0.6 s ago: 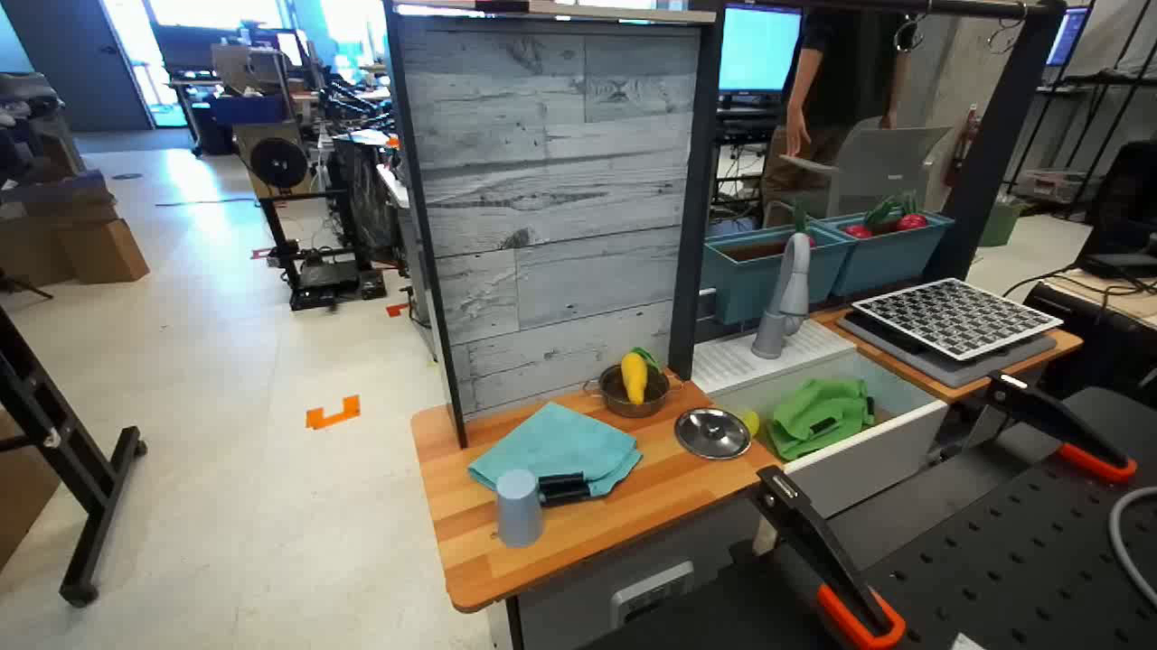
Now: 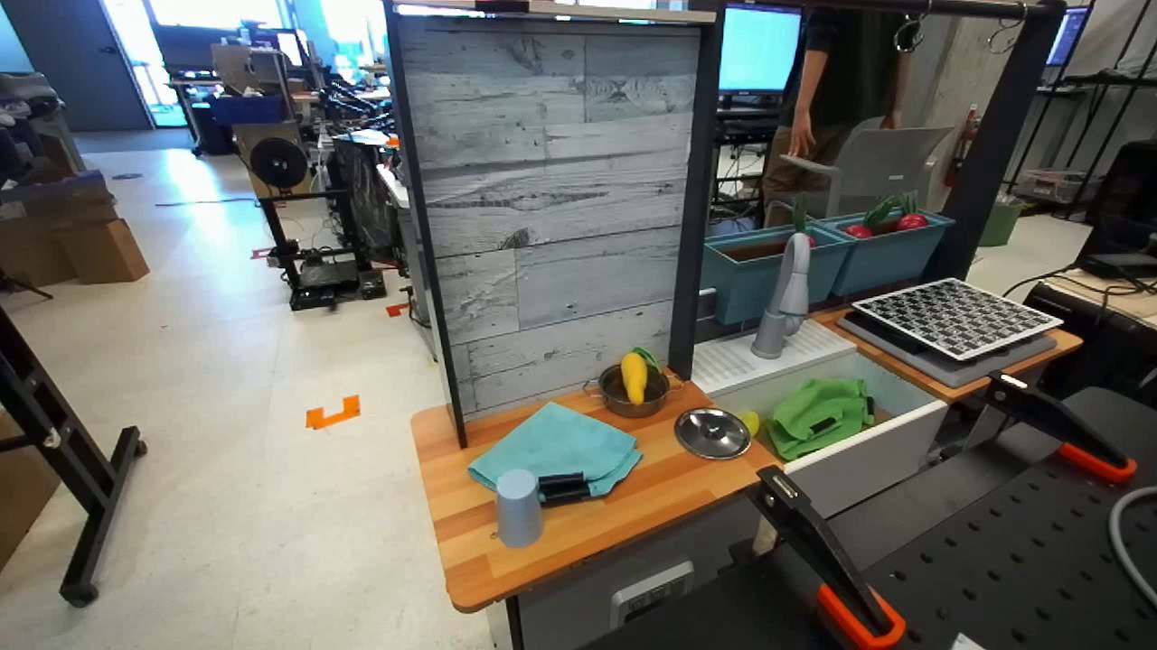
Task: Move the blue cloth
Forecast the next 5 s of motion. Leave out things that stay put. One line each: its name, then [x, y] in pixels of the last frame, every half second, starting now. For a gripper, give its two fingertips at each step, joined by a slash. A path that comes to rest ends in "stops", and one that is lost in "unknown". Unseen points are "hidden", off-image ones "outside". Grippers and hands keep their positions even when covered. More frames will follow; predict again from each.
gripper: outside outside outside [892, 192]/[762, 182] [762, 302]/[659, 285] [667, 369]/[580, 350] [633, 398]/[561, 381] [633, 402]/[560, 385] [627, 414]/[557, 395] [616, 435]/[550, 416] [588, 448]/[529, 429]

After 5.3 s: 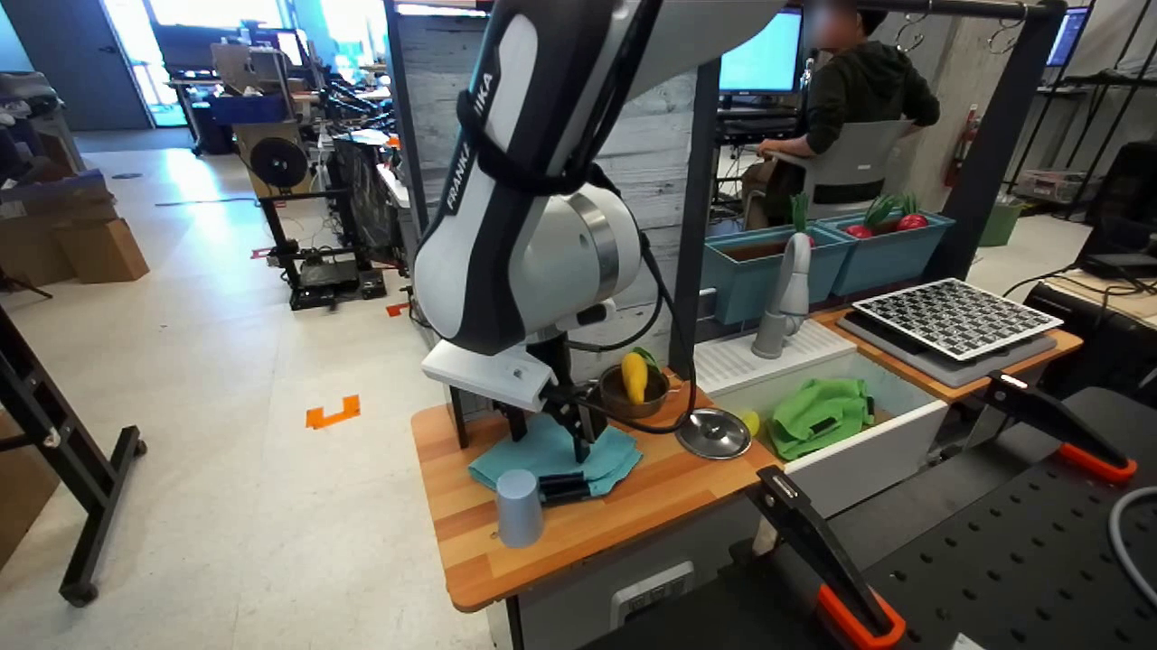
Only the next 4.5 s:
blue cloth: [555, 453] [555, 454] [557, 459] [568, 466] [599, 474] [626, 483] [641, 487] [647, 483] stops
gripper: [582, 455]/[524, 437] [578, 463]/[522, 444] [583, 474]/[527, 455] [593, 478]/[537, 457] [629, 490]/[572, 466] [654, 505]/[598, 471] [668, 510]/[612, 474] [675, 501]/[618, 466] [668, 455]/[611, 423] [658, 430]/[597, 400]

